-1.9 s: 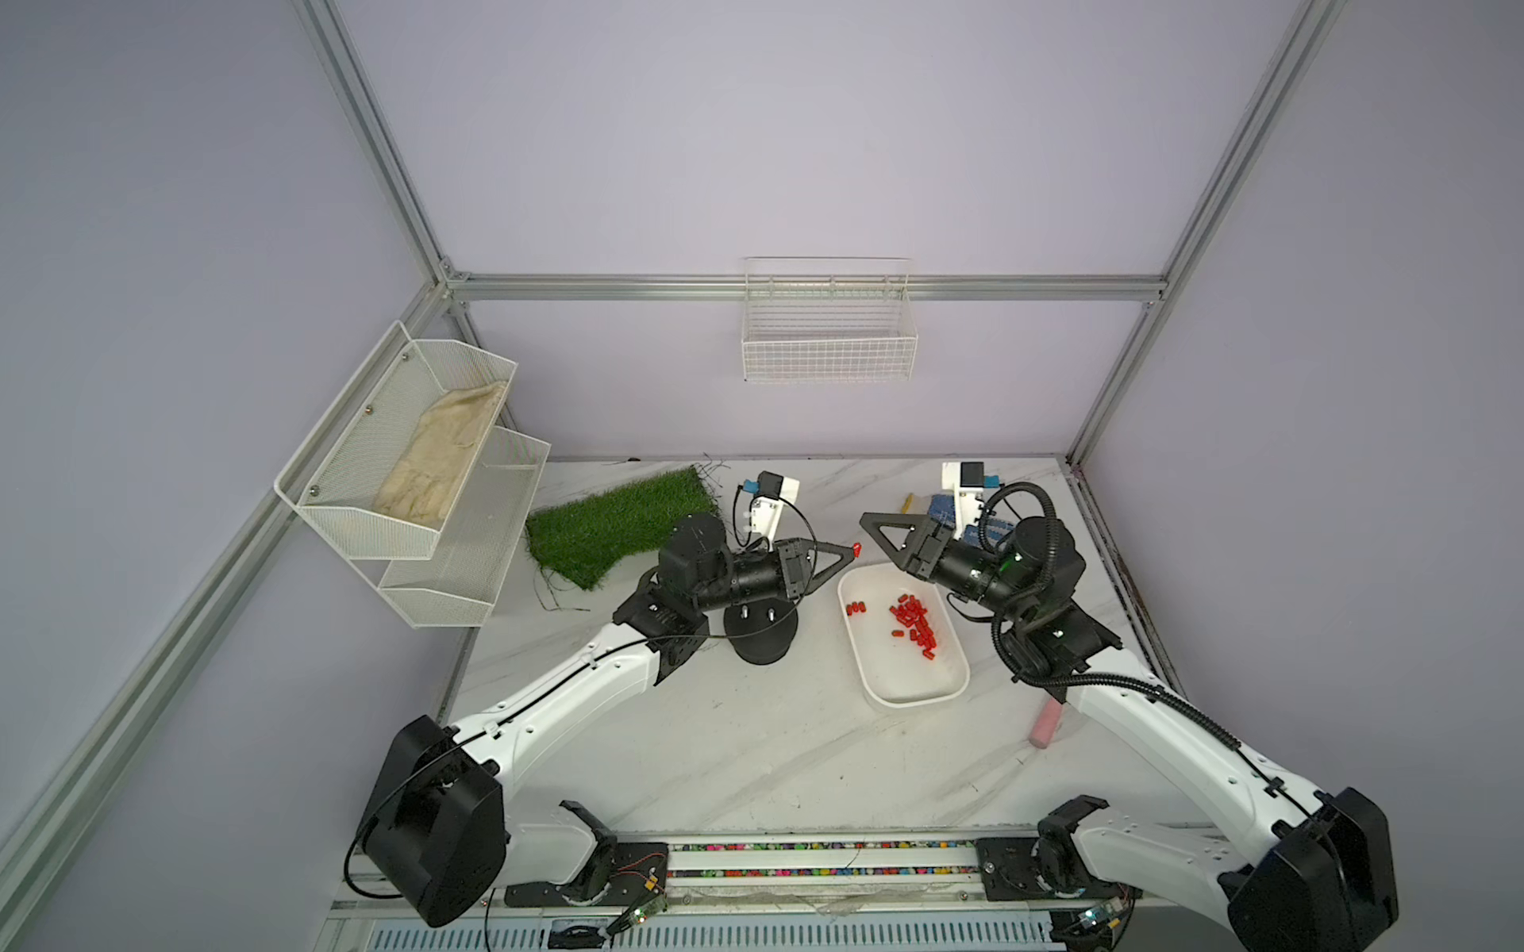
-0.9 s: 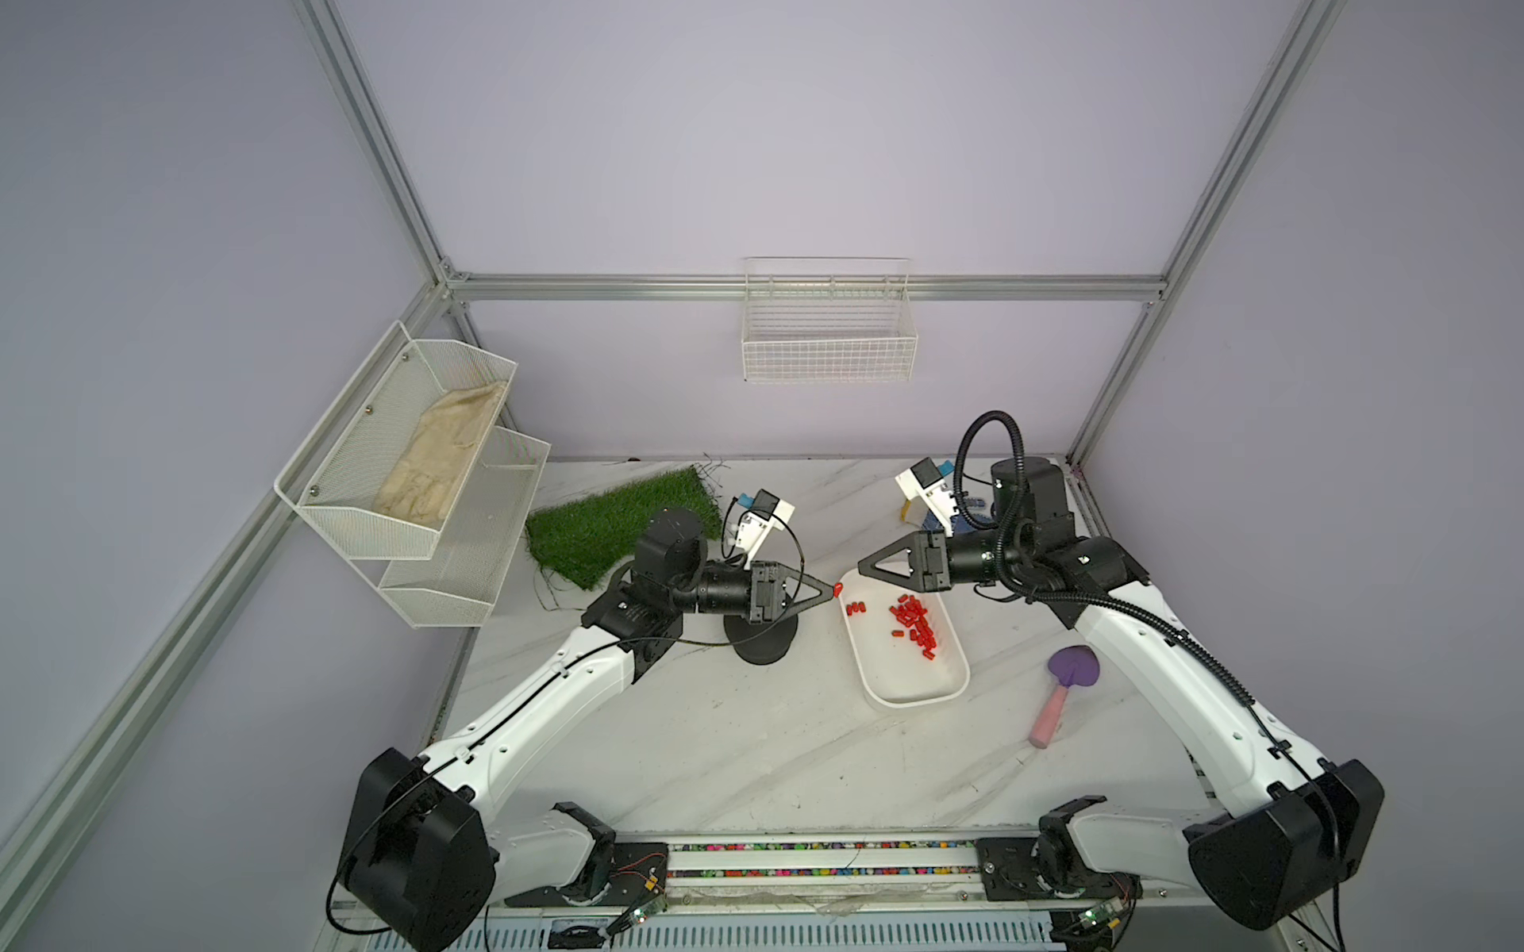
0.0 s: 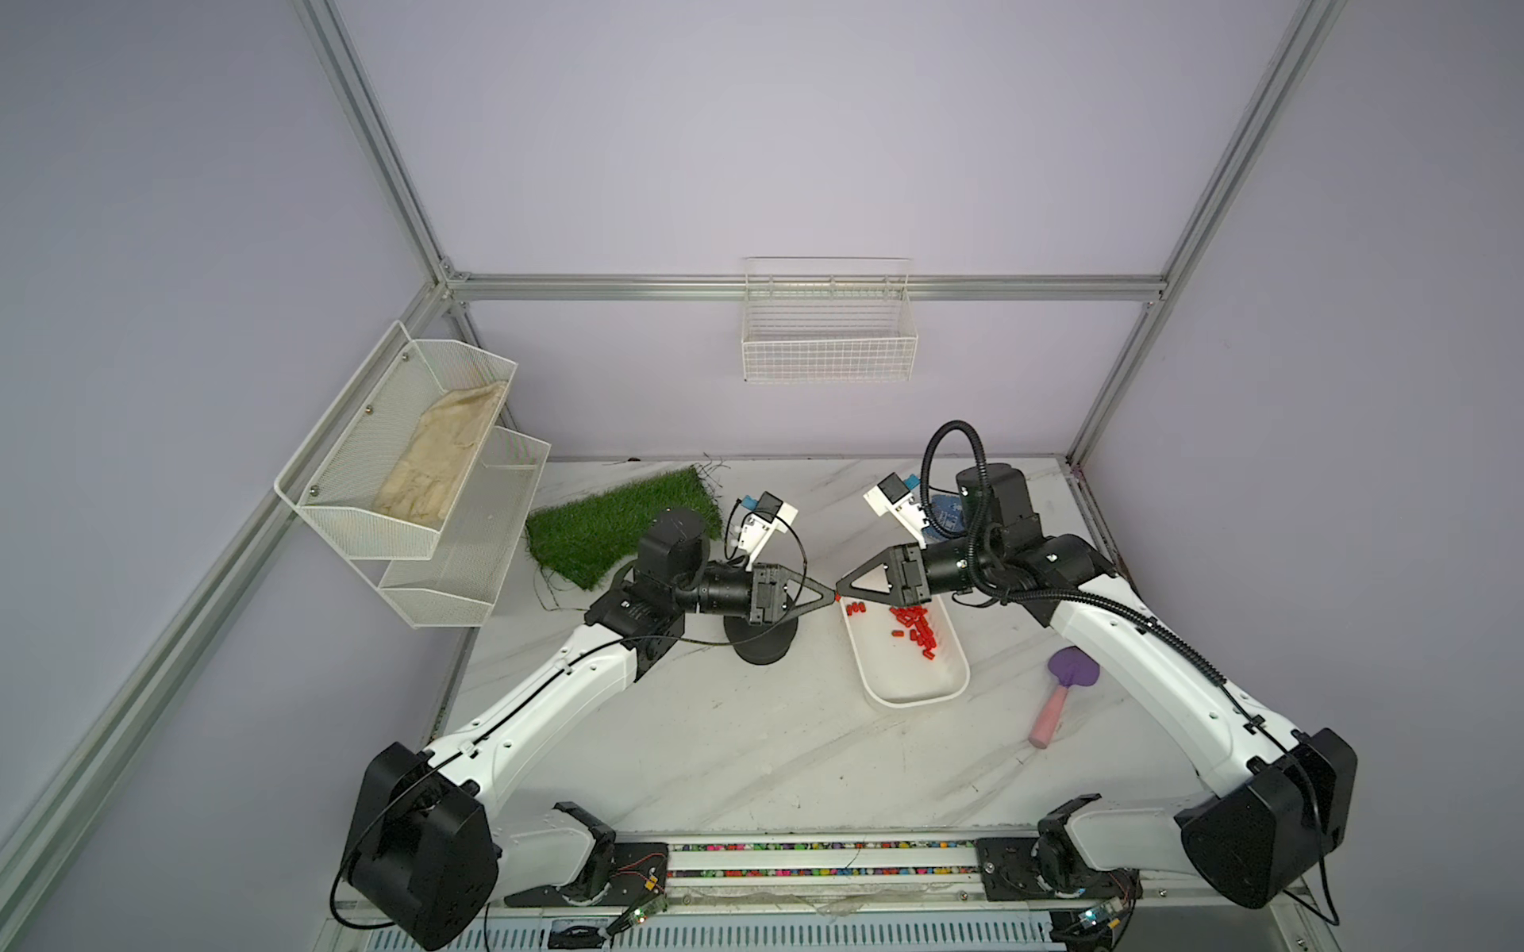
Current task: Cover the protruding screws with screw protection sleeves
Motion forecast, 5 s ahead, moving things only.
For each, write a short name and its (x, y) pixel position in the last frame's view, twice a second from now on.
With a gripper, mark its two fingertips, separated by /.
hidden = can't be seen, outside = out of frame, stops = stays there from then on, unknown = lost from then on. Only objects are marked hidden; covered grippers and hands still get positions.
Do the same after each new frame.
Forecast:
red screw sleeve: (838, 593) (836, 593) (836, 593) (836, 593) (838, 593) (838, 592) (836, 587) (824, 585) (801, 591) (778, 596) (760, 596)
robot's left gripper: (832, 596)/(832, 597) (833, 595)/(833, 595) (833, 595)/(833, 595) (833, 595)/(833, 595) (833, 595)/(833, 595) (830, 592)/(832, 593) (820, 581)/(823, 582) (801, 575)/(807, 575) (723, 588)/(736, 583) (678, 632)/(698, 618) (674, 651)/(698, 631)
robot's right gripper: (838, 589)/(840, 588) (835, 588)/(839, 586) (837, 587)/(840, 585) (839, 586)/(840, 585) (840, 585)/(841, 585) (841, 583)/(842, 582) (840, 579)/(842, 579) (839, 576)/(840, 575) (813, 587)/(816, 587) (776, 592)/(779, 591) (758, 584)/(761, 583)

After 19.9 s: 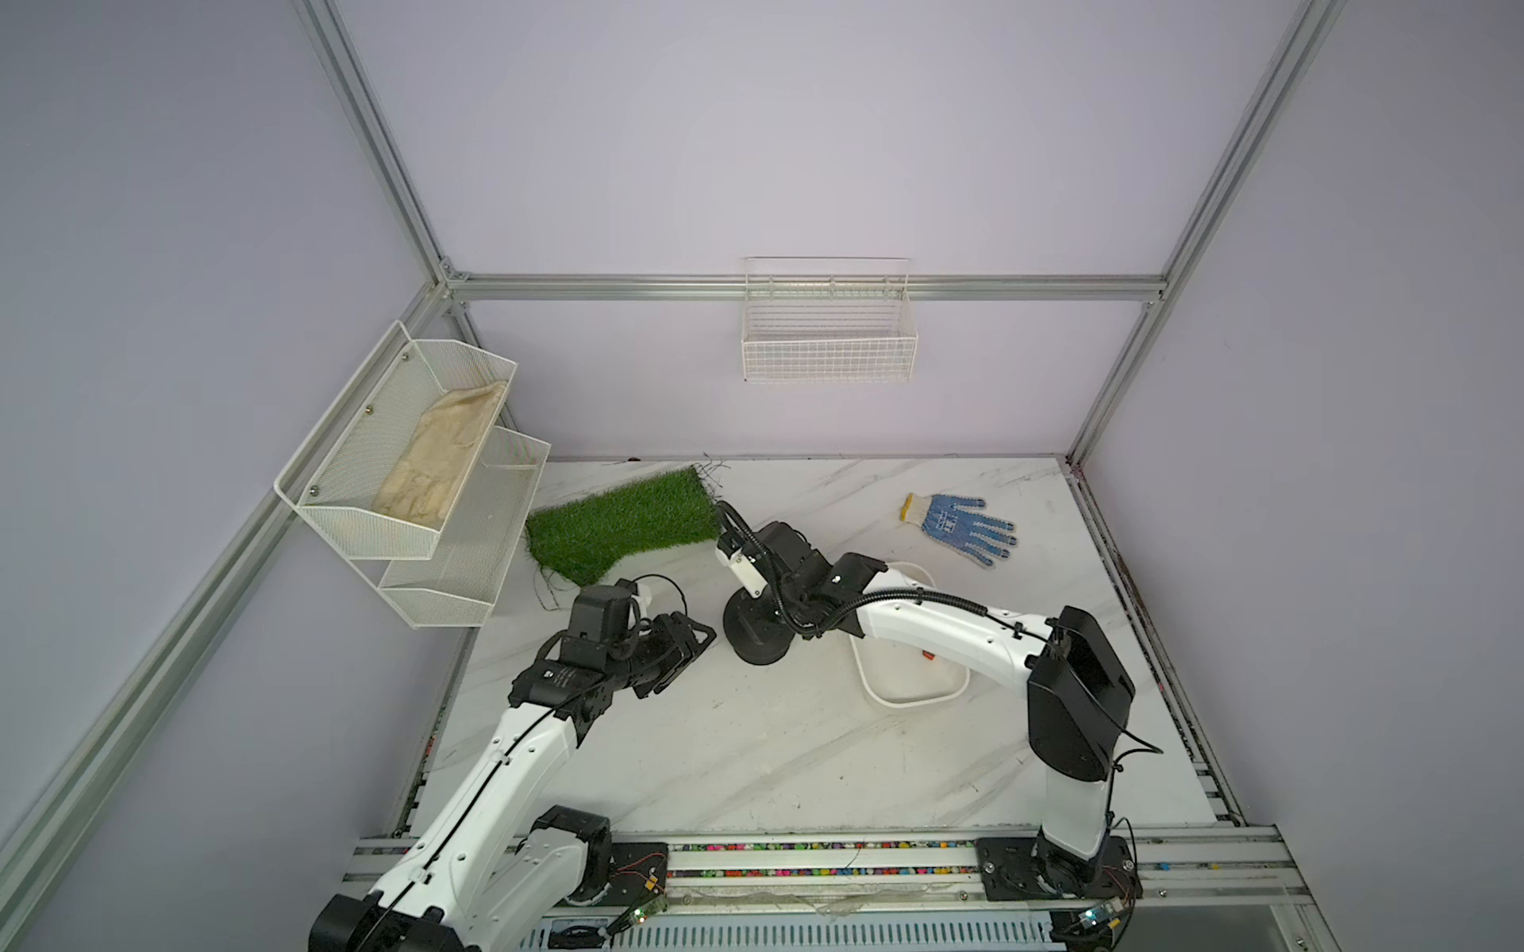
robot's left gripper: (692, 655)/(714, 633) (692, 655)/(714, 633) (697, 657)/(720, 636) (752, 642)/(779, 627) (777, 638)/(806, 628) stops
robot's right gripper: (744, 608)/(746, 606) (743, 607)/(746, 605) (782, 561)/(792, 556) (878, 572)/(889, 571) (895, 609)/(905, 609) (901, 628)/(913, 629) (889, 623)/(906, 625) stops

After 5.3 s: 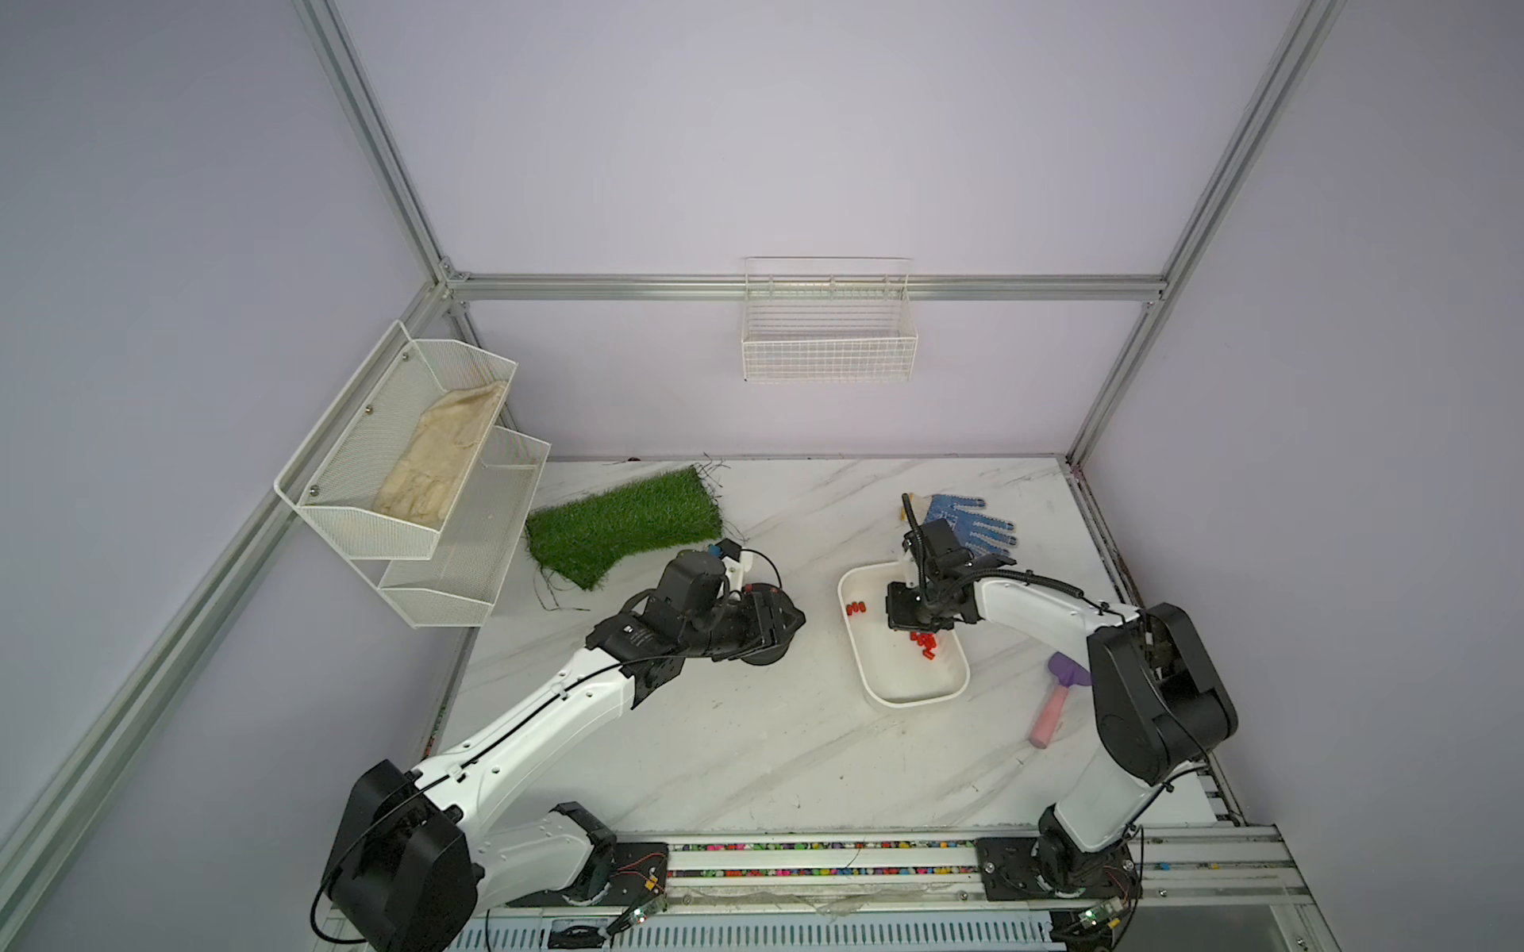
red screw sleeve: (893, 626) (872, 552) (855, 519) (839, 529) (830, 533) (829, 533) (829, 533) (829, 533) (828, 534) (816, 549) (814, 576)
robot's left gripper: (774, 628)/(804, 618) (782, 588)/(799, 577) (813, 562)/(822, 555) (830, 547)/(836, 544) (832, 542)/(835, 540) (830, 541)/(836, 538) (828, 539)/(832, 537) (828, 539)/(831, 538) (829, 540)/(829, 539) (812, 558)/(813, 557) (813, 584)/(813, 584)
robot's right gripper: (890, 617)/(896, 617) (869, 540)/(873, 541) (852, 508)/(855, 510) (836, 518)/(839, 519) (827, 522)/(829, 524) (826, 524)/(828, 525) (825, 527)/(827, 529) (825, 526)/(827, 528) (825, 526)/(827, 527) (843, 522)/(848, 526) (839, 559)/(842, 558)

